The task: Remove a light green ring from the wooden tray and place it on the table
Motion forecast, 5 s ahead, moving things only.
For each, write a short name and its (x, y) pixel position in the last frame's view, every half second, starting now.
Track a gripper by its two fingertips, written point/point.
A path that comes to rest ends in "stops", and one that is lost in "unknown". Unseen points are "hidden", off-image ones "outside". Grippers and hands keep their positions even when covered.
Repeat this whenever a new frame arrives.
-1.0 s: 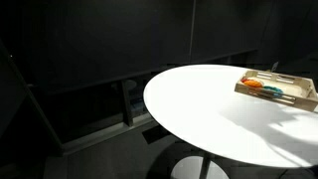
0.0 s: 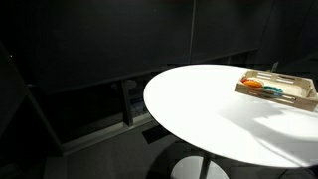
gripper: outside outside outside/(295, 23) (309, 41)/(283, 37) (307, 40)/(282, 37) (304, 44)/(279, 40) (287, 55)/(264, 51) (277, 65)/(256, 62) (274, 68)/(254, 65) (275, 72)/(255, 70) (275, 73)/(255, 70)

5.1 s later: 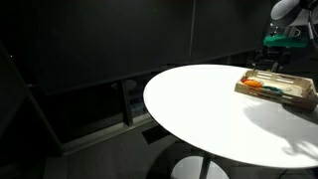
light green ring: (254, 82) (254, 82) (254, 82) (255, 82) (254, 81) (252, 77) (251, 76) (250, 76) (248, 79) (246, 86) (246, 92)
gripper: (275, 73)/(255, 71) (275, 80)/(255, 78) (274, 83)/(254, 81) (269, 85)/(256, 84) (262, 85)/(258, 84) (260, 80)/(256, 80) (259, 78)/(255, 78) (258, 78)/(254, 77) (256, 82)/(252, 82) (255, 89)/(251, 89) (253, 95)/(250, 95)

